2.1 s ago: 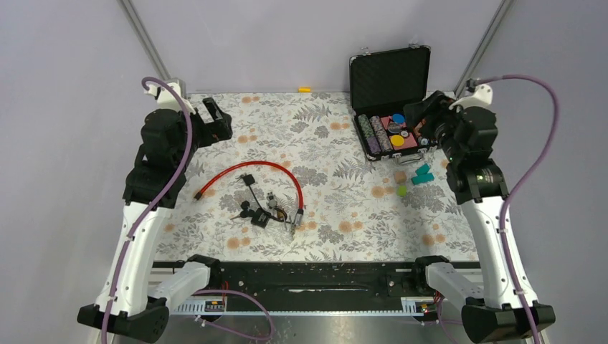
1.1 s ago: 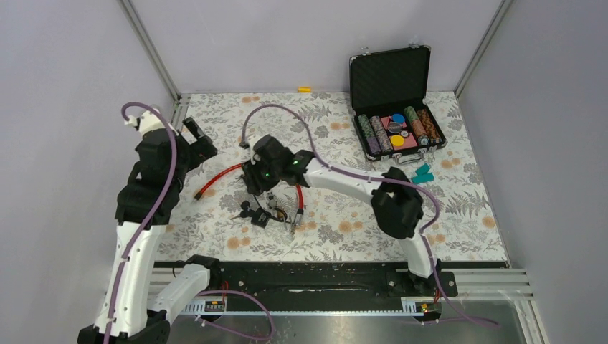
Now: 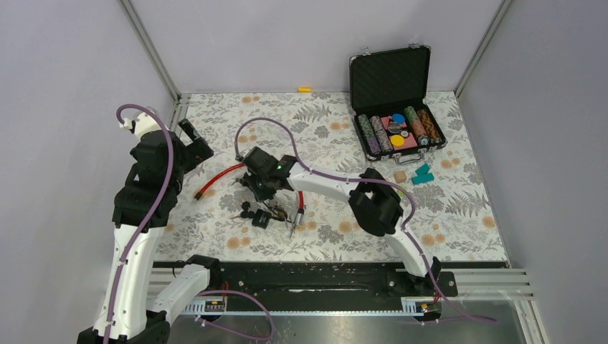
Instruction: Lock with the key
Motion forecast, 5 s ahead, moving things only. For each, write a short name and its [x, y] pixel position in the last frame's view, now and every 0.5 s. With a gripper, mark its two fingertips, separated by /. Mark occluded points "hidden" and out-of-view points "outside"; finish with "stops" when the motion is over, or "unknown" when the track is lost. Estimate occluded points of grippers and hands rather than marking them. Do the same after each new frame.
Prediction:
black cable lock: [261, 198] [280, 169] [302, 157] [325, 174] [329, 180] [329, 179] [328, 179] [325, 169] [322, 156] [322, 153] [323, 146]
robot's left gripper: [174, 158]/[204, 140] [184, 146]/[214, 133] [253, 133]/[272, 151] [287, 144]/[293, 174] [301, 156]/[303, 175] [297, 157]/[299, 170] [298, 164]/[299, 170] [298, 162]/[299, 169] [292, 157]/[293, 163] [293, 157]/[295, 163] [296, 154]/[298, 160]
robot's right gripper: [259, 198]/[259, 198] [261, 144]/[261, 144] [305, 152]/[305, 152] [327, 177]/[327, 177] [326, 181]/[326, 181] [324, 178]/[324, 178] [323, 180]/[323, 180] [317, 176]/[326, 164] [343, 161]/[360, 140] [353, 166]/[364, 151] [357, 160]/[357, 160]

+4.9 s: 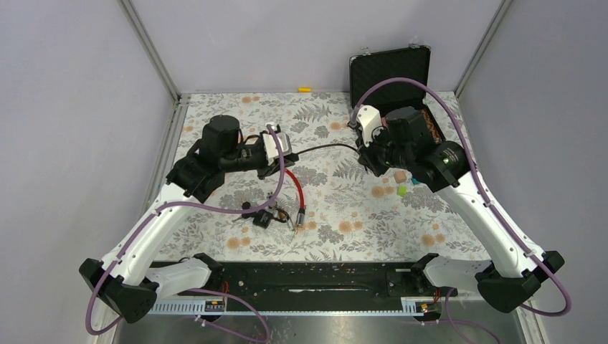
black cable lock: [323, 150] [322, 135] [316, 128] [316, 129] [306, 132] stops
small silver keys: hidden [300, 167] [309, 163] [309, 163] [309, 163] [309, 163] [309, 161] [310, 166] [311, 169] [311, 175] [312, 173]
robot's left gripper: [294, 155]/[295, 161] [312, 151]/[314, 157] [316, 149]/[317, 154] [316, 147]/[317, 153] [316, 146]/[317, 152] [315, 147]/[317, 152] [314, 145]/[316, 150] [317, 153]/[317, 158] [317, 151]/[317, 157] [316, 139]/[318, 159] [318, 140]/[319, 155]
robot's right gripper: [360, 159]/[360, 159] [334, 142]/[334, 142] [321, 123]/[321, 123] [321, 128]/[321, 128] [312, 132]/[312, 132] [311, 134]/[311, 134] [312, 137]/[324, 125] [296, 134]/[302, 123] [294, 132]/[294, 129] stops

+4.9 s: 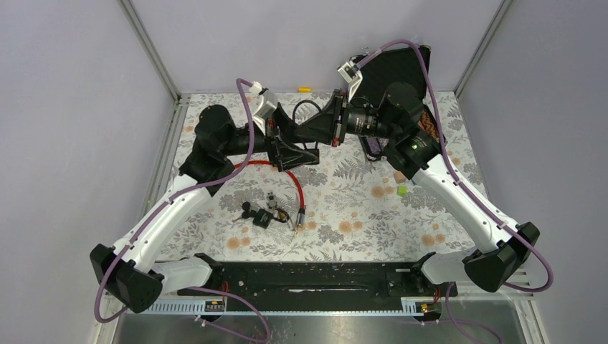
black cable lock: [307, 130] [309, 127] [298, 106] [282, 83] [271, 76] [269, 79] [272, 78] [272, 74] [271, 70] [273, 71] [276, 79]
small silver keys: [312, 174] [313, 170] [308, 145] [303, 121] [301, 117] [303, 124] [303, 123] [304, 123] [300, 116] [299, 116] [299, 122]
robot's left gripper: [317, 139]/[319, 156] [321, 148]/[321, 152] [313, 124]/[314, 128] [303, 91]/[305, 95] [298, 93]/[298, 99] [301, 96]/[301, 102] [302, 94]/[302, 99] [301, 90]/[302, 95] [298, 86]/[300, 87] [296, 88]/[299, 90] [301, 97]/[302, 100]
robot's right gripper: [294, 131]/[294, 131] [295, 128]/[295, 128] [302, 131]/[310, 118] [301, 124]/[307, 117] [298, 115]/[296, 109] [302, 118]/[295, 109] [299, 115]/[294, 110] [295, 113]/[294, 112] [293, 107]/[293, 107] [295, 134]/[302, 119] [296, 129]/[298, 115]

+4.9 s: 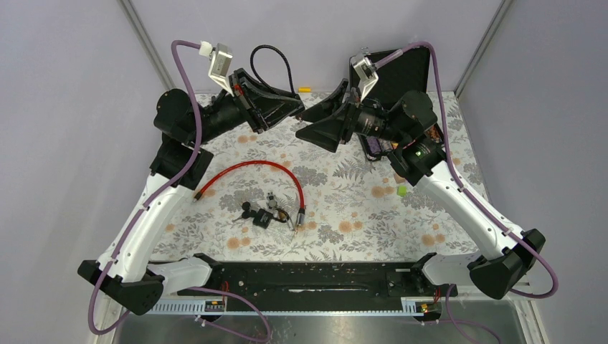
black cable lock: [276, 79] [275, 78] [275, 80] [275, 88] [272, 90] [271, 92] [272, 94] [272, 97] [270, 100] [268, 99] [257, 88]
small silver keys: [299, 122] [297, 124] [298, 126] [300, 133] [299, 136] [298, 136] [299, 138] [302, 141] [302, 142] [302, 138] [308, 146]
robot's left gripper: [300, 96]/[302, 99] [301, 96]/[302, 99] [300, 96]/[302, 100] [297, 101]/[299, 104] [295, 106]/[297, 109] [290, 104]/[293, 106] [294, 108]/[296, 111] [294, 111]/[295, 113] [292, 112]/[293, 115] [286, 108]/[288, 110] [277, 93]/[279, 95]
robot's right gripper: [296, 131]/[298, 115] [294, 122]/[294, 118] [292, 118]/[292, 117] [294, 123]/[294, 123] [292, 130]/[292, 130] [292, 125]/[292, 125] [293, 132]/[293, 132] [295, 136]/[295, 136] [294, 134]/[294, 134] [294, 129]/[294, 129] [305, 147]/[305, 147]

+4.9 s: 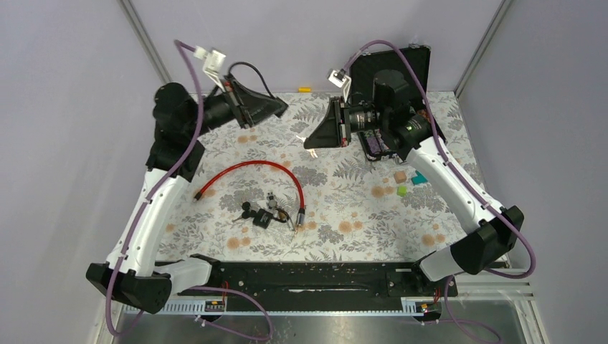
black cable lock: [258, 88] [247, 84] [311, 142] [323, 153] [330, 160] [330, 160] [330, 160] [330, 160] hidden hidden hidden
small silver keys: [308, 146] [312, 143] [341, 158] [343, 161] [345, 163] [345, 163] hidden [345, 163] hidden hidden hidden
red cable lock: [257, 184] [257, 184] [257, 184] [257, 184] [257, 184] [257, 184] [257, 184] [257, 184] [267, 175] [275, 151] [269, 164]
black padlock: [262, 219] [262, 219] [262, 219] [262, 219] [262, 219] [262, 219] [262, 219] [262, 219] [270, 221] [287, 216] [294, 214]
black-headed keys: [245, 212] [245, 212] [245, 212] [245, 212] [245, 212] [245, 212] [245, 212] [245, 212] [251, 217] [268, 219] [273, 218]
brass padlock with keychain: [280, 212] [280, 212] [280, 212] [280, 212] [280, 212] [280, 212] [280, 212] [280, 212] [286, 211] [300, 205] [308, 209]
robot's left gripper: [282, 101]/[284, 103] [275, 91]/[277, 94] [321, 154]/[324, 154] [332, 163]/[337, 162] [308, 156]/[320, 153] [252, 139]/[277, 137] [225, 156]/[253, 149] [225, 160]/[253, 153] [221, 162]/[249, 154] [240, 165]/[264, 161] [265, 171]/[281, 171]
robot's right gripper: [304, 145]/[304, 145] [309, 141]/[309, 141] [340, 152]/[340, 152] [347, 153]/[347, 153] [343, 153]/[352, 154] [329, 162]/[343, 163] [301, 193]/[313, 192] [297, 195]/[305, 192] [311, 183]/[311, 183] [313, 151]/[313, 151] [305, 165]/[305, 165]

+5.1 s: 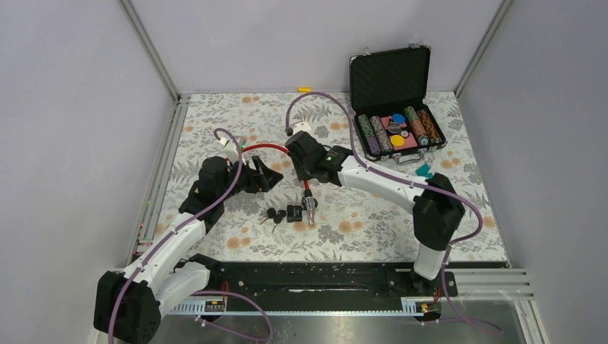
red cable lock: [267, 168] [264, 159] [267, 156] [272, 137] [279, 133] [288, 139] [296, 136] [303, 135] [301, 139] [306, 131] [328, 145]
robot's left gripper: [267, 175]/[282, 175] [290, 192]/[301, 198] [287, 182]/[303, 188] [293, 157]/[311, 161] [309, 156]/[313, 157] [313, 155]/[317, 158] [305, 138]/[308, 140] [297, 132]/[300, 134] [293, 128]/[296, 130] [278, 104]/[293, 120] [266, 89]/[287, 116]
robot's right gripper: [302, 170]/[302, 170] [305, 159]/[305, 159] [309, 157]/[309, 157] [304, 138]/[304, 138] [306, 137]/[306, 137] [312, 116]/[333, 122] [315, 126]/[329, 107] [314, 126]/[326, 101] [313, 111]/[315, 109] [322, 103]/[323, 101] [350, 130]/[351, 128]

